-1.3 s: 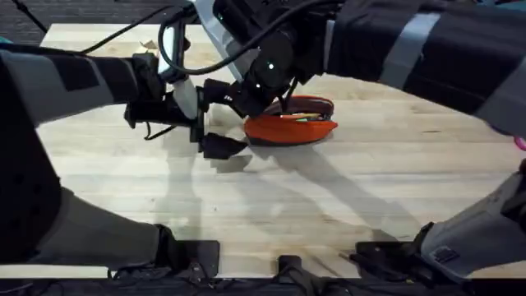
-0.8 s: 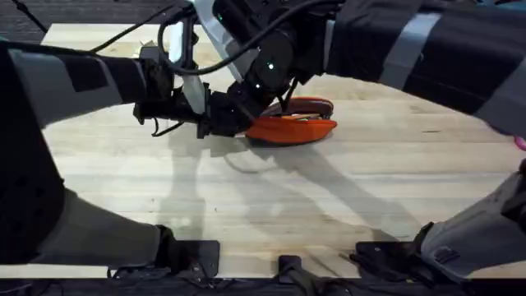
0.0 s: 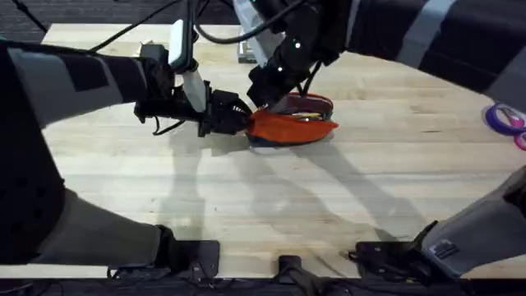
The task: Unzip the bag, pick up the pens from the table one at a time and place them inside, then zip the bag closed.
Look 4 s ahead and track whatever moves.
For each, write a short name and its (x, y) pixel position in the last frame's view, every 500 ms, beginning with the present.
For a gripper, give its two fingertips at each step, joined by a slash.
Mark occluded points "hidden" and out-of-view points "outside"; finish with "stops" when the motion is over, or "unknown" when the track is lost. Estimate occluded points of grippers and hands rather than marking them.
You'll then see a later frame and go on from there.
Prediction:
robot's left gripper: (254, 118)/(254, 118) (255, 118)/(255, 118) (256, 119)/(256, 119) (257, 120)/(257, 120) (254, 121)/(254, 121) (254, 121)/(254, 121) (253, 105)/(257, 137) (250, 101)/(254, 133) (230, 64)/(238, 107)
robot's right gripper: (262, 97)/(262, 97) (282, 94)/(282, 94) (314, 86)/(314, 86) (354, 79)/(354, 79) (386, 83)/(386, 83) (379, 69)/(419, 67) (396, 64)/(443, 59) (416, 66)/(470, 55) (414, 84)/(466, 71)

